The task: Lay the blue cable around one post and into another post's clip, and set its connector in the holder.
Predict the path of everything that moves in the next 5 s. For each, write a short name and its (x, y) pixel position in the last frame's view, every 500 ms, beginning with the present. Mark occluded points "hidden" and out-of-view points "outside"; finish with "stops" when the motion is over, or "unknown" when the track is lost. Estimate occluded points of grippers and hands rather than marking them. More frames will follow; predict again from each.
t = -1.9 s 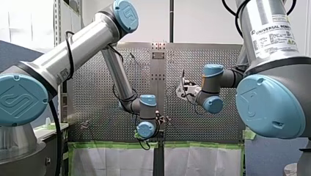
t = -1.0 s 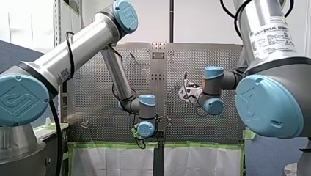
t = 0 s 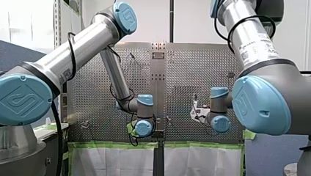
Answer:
robot's left gripper: (153, 118) (153, 118) (153, 117) (152, 123) (155, 120) (156, 124) stops
robot's right gripper: (206, 111) (207, 116) (204, 116) (205, 121) (206, 121) (211, 121) (211, 122) (211, 122) (210, 120) (211, 121) (212, 126)

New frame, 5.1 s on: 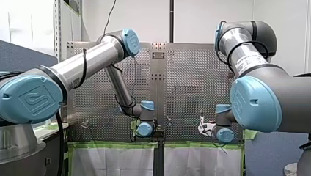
robot's left gripper: (155, 123) (157, 127) (159, 120) (157, 124) (158, 124) (162, 124) (162, 117) (165, 117) (167, 117) stops

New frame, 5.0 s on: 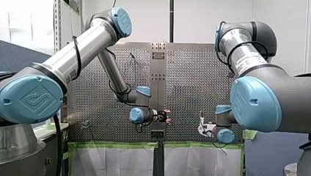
robot's left gripper: (167, 117) (167, 117) (166, 117) (163, 114) (153, 109) (145, 89) (136, 76) (129, 67) (128, 50) (128, 56) (129, 60)

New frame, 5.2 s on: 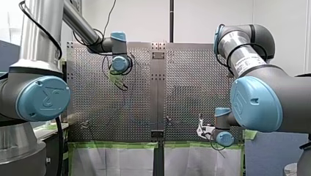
blue cable with connector: (148, 122) (148, 122) (148, 122) (149, 122) (149, 122) (151, 121) (153, 119) (154, 117) (156, 115) (158, 113) (160, 112)
robot's left gripper: (128, 63) (126, 64) (121, 65) (114, 62) (116, 62) (117, 62) (117, 62) (119, 63) stops
robot's right gripper: (210, 129) (209, 130) (210, 130) (211, 130) (219, 129) (218, 120) (214, 101) (215, 85) (220, 74) (223, 68) (228, 73)

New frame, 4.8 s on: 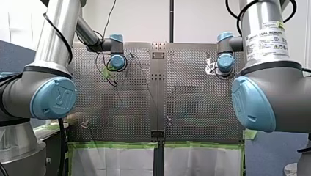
blue cable with connector: (159, 112) (162, 112) (163, 112) (164, 112) stops
robot's right gripper: (225, 73) (234, 72) (236, 75) (233, 77) (233, 76) (231, 75) (228, 75) (234, 74) stops

